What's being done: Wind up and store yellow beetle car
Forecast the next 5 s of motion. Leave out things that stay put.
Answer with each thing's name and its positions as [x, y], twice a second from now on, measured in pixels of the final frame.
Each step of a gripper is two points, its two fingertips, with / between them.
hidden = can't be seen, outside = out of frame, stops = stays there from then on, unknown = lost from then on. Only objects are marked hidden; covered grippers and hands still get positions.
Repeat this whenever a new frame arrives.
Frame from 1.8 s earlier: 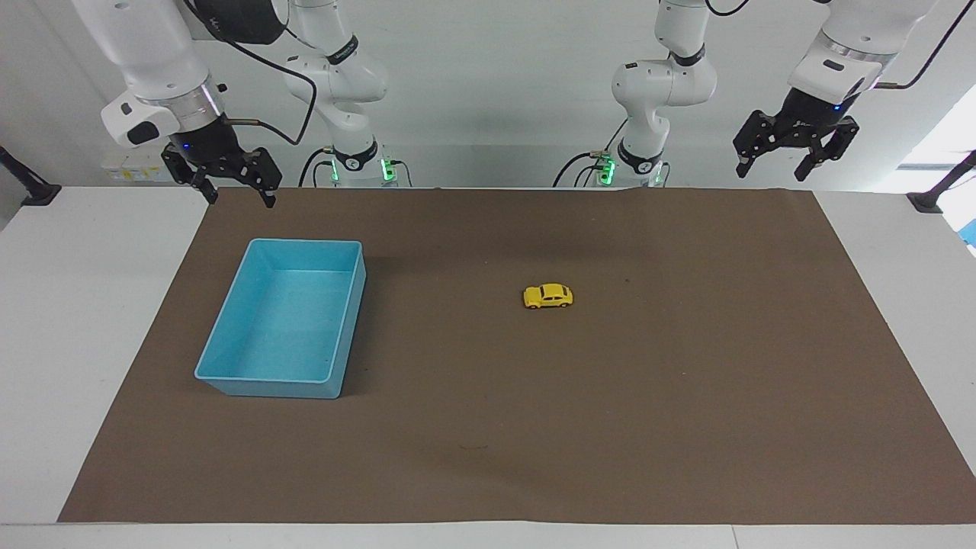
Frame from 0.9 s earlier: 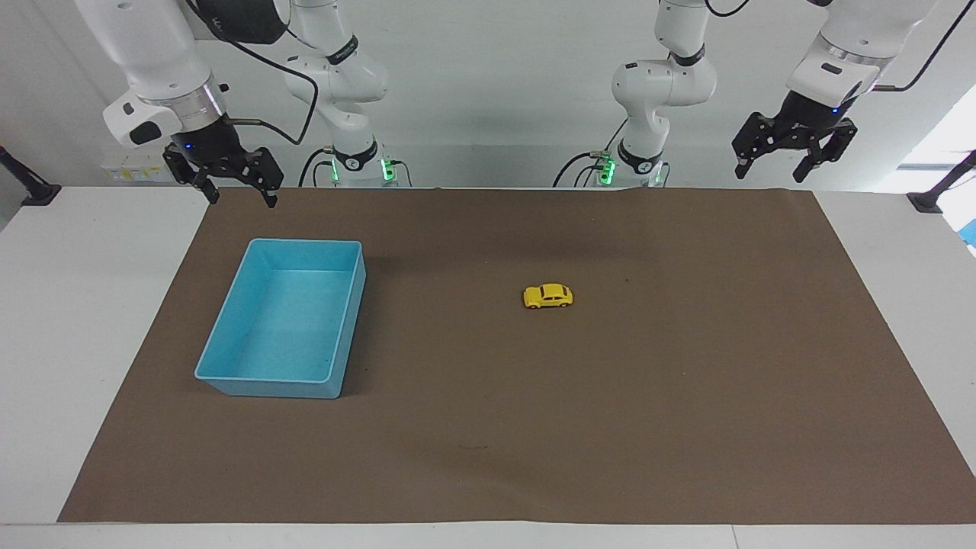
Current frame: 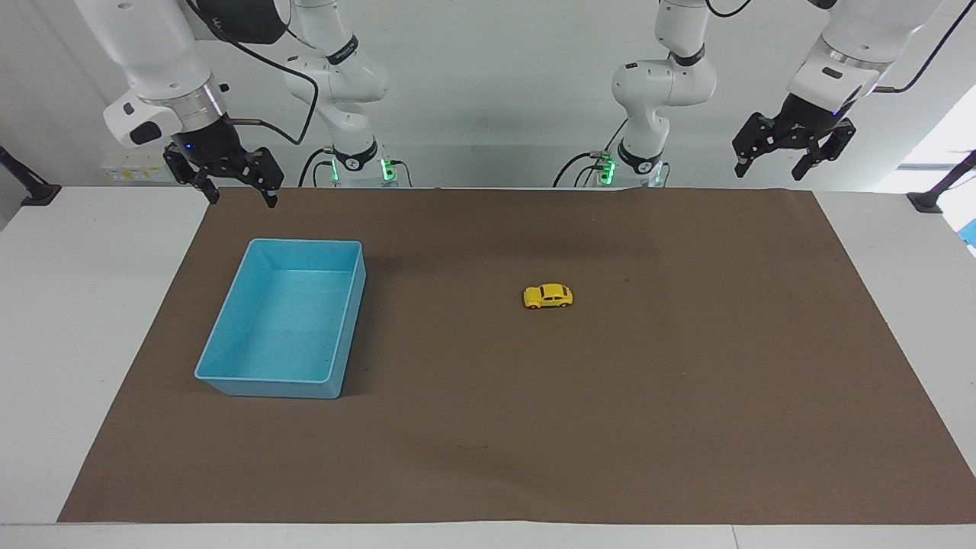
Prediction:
robot's left gripper: [744, 173]/[797, 175] [746, 177]/[795, 171] [739, 185]/[776, 169] [708, 211]/[729, 182] [673, 241]/[671, 205] [618, 267]/[604, 229] [565, 297]/[551, 262] [563, 301]/[547, 269] [561, 309]/[544, 277] [550, 302]/[544, 288] [550, 302]/[546, 288]

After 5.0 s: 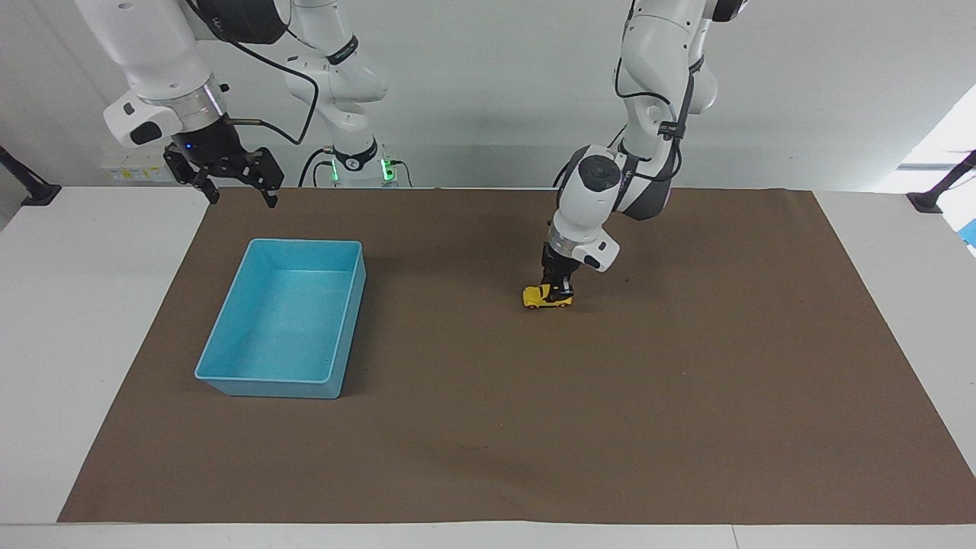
yellow beetle toy car: [547, 297] [567, 299] [590, 299] [604, 299] [573, 300] [426, 316] [387, 323] stops
robot's left gripper: [550, 302]/[546, 288] [571, 304]/[566, 290] [606, 304]/[600, 289] [615, 304]/[608, 289] [624, 315]/[608, 281] [628, 318]/[611, 284] [636, 324]/[617, 289] [667, 327]/[644, 290] [688, 313]/[678, 276] [687, 290]/[703, 261] [693, 268]/[732, 258]
robot's right gripper: [217, 199]/[271, 203] [217, 199]/[271, 203] [217, 199]/[271, 203] [217, 199]/[271, 203] [217, 199]/[271, 203] [217, 199]/[271, 203] [217, 199]/[271, 203] [217, 199]/[271, 203] [217, 199]/[271, 203] [218, 199]/[272, 203] [249, 203]/[301, 211]

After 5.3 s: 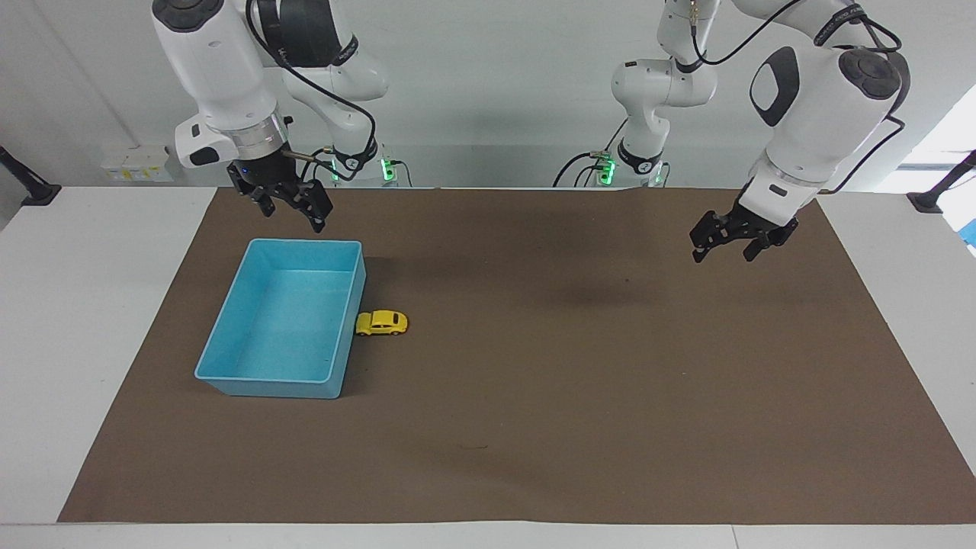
yellow beetle toy car: [381, 323] [381, 323] [381, 323] [381, 323] [381, 323] [381, 323] [381, 323] [381, 323] [381, 324] [389, 318] [395, 305]
robot's left gripper: [701, 258]/[748, 257] [718, 218]/[771, 220] [734, 182]/[790, 184] [728, 177]/[784, 180] stops
robot's right gripper: [272, 213]/[318, 228] [300, 223]/[339, 246] [335, 234]/[363, 264] [358, 245]/[375, 281] [369, 260]/[378, 298] [371, 282]/[374, 320] [382, 292]/[381, 328] [386, 306]/[386, 340] [386, 318]/[384, 336] [394, 312]/[393, 331] [402, 300]/[402, 320]

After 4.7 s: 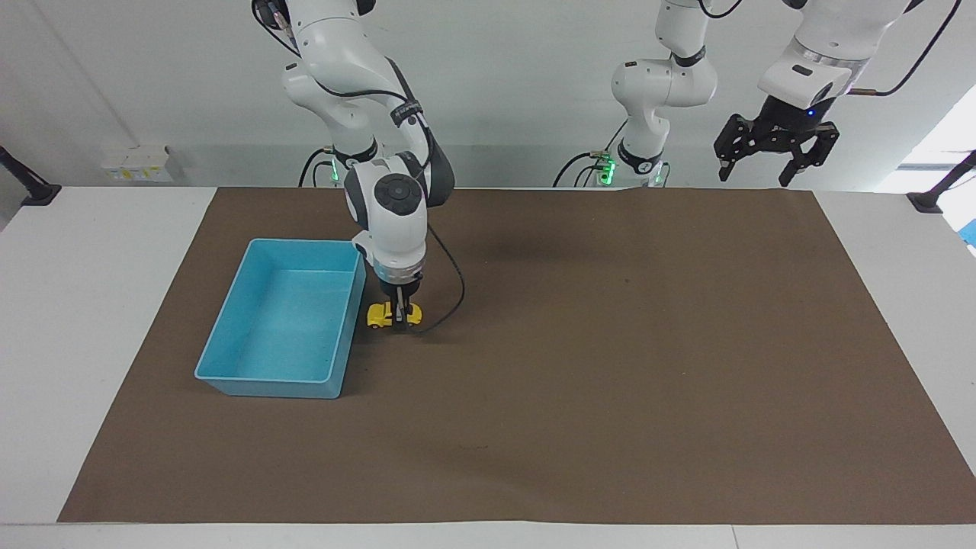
yellow beetle toy car: [395, 314] [395, 299] [367, 288] [329, 288] [299, 292] [283, 292] [284, 296] [289, 304] [294, 312] stops
robot's right gripper: [399, 308]/[399, 327] [400, 292]/[400, 311] [379, 274]/[383, 293] [330, 277]/[338, 296] [302, 281]/[315, 297] [278, 278]/[296, 289] [281, 283]/[304, 288] [283, 297]/[306, 298] [289, 306]/[311, 307] [287, 309]/[313, 310] [267, 299]/[309, 299]

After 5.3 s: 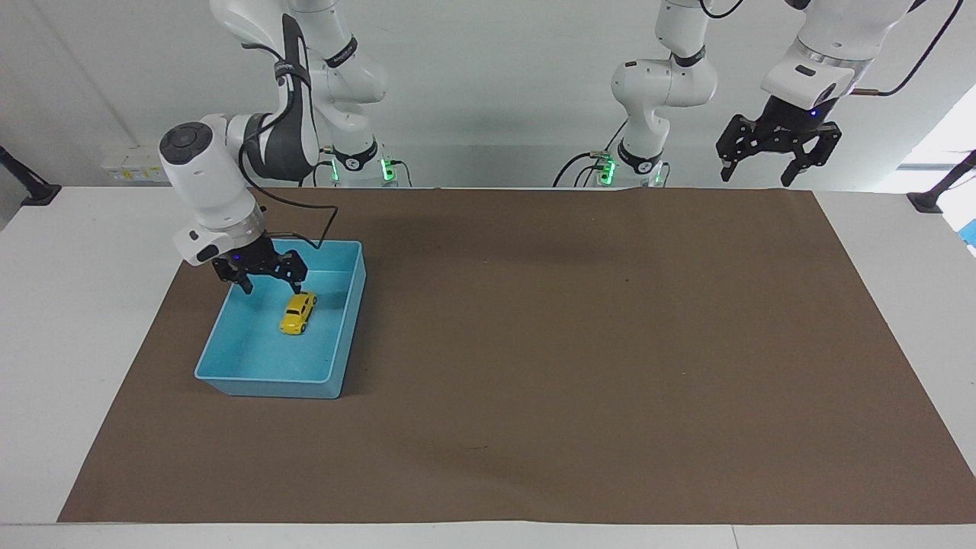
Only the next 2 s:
robot's right gripper: [252, 291]/[297, 291] [225, 252]/[274, 254] [218, 218]/[270, 221] [210, 199]/[263, 203] [208, 201]/[261, 205]

